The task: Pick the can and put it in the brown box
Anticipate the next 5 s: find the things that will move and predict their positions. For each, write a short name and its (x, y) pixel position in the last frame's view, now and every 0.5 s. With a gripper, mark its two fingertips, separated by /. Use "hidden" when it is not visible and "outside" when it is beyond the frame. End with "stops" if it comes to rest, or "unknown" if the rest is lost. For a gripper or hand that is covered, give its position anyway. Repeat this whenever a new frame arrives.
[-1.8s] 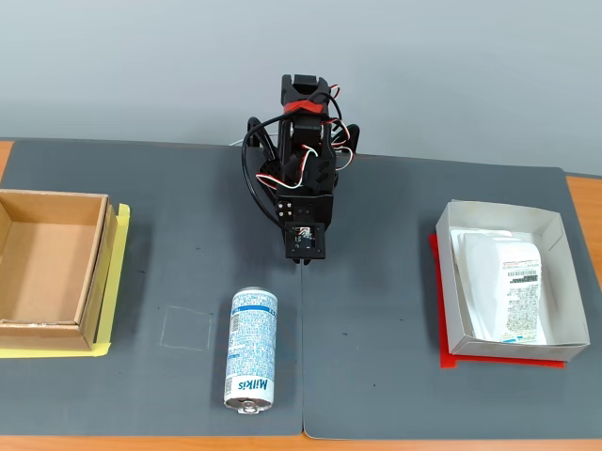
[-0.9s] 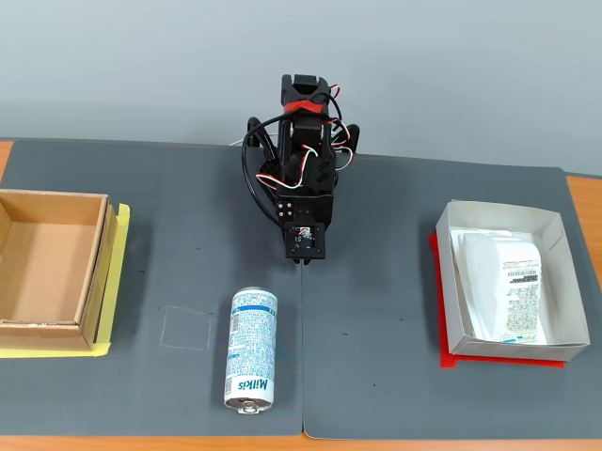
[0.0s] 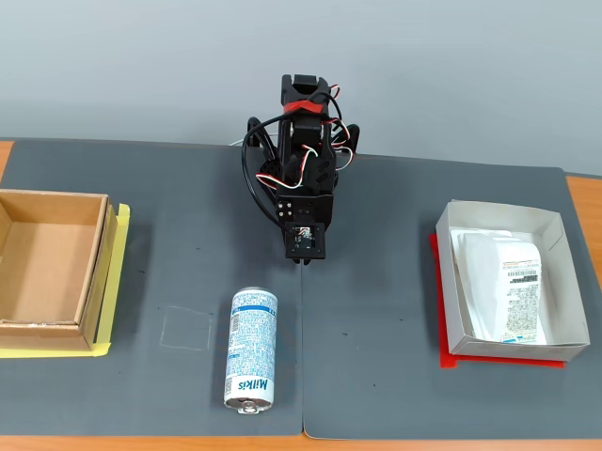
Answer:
gripper: (302, 266)/(300, 266) (302, 266)/(300, 266) (305, 260)/(303, 260) (284, 282)/(282, 281) (278, 322)/(257, 320) (294, 330)/(245, 330) (279, 345)/(231, 343) (275, 351)/(227, 348) (275, 353)/(228, 351) stops

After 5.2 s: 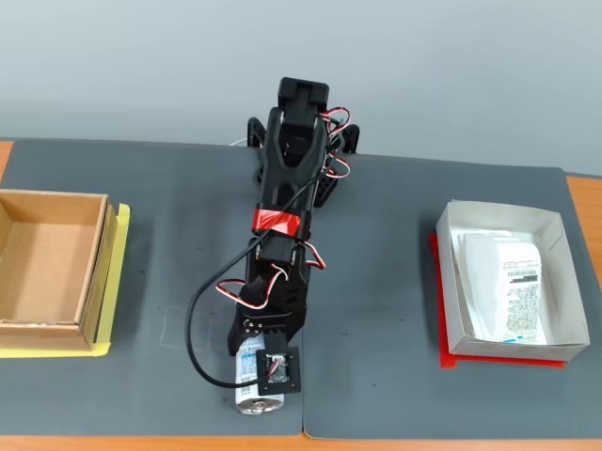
white and blue Milkis can: (262, 350) (262, 350) (177, 312) (68, 241) hidden hidden (21, 260) stops
gripper: (270, 357)/(246, 356) (269, 356)/(249, 355) (193, 320)/(170, 317) (74, 228)/(52, 215) (4, 227)/outside outside (14, 261)/outside (37, 260)/(5, 249) (32, 254)/outside (44, 230)/(44, 230) (195, 238)/(195, 237)

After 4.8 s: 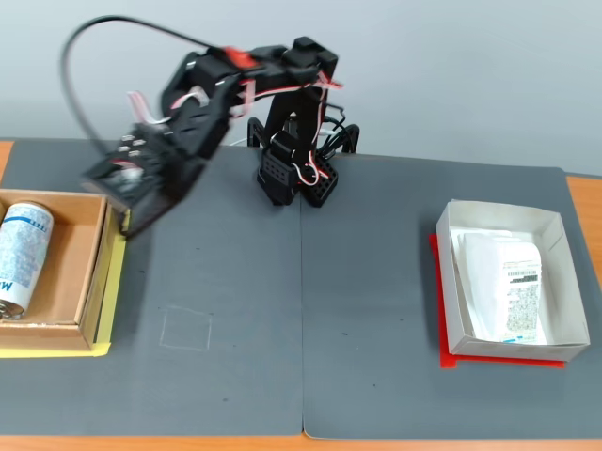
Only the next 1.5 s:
gripper: (128, 234)/(128, 233) (271, 244)/(271, 244) (291, 266)/(291, 266) (299, 275)/(299, 275)

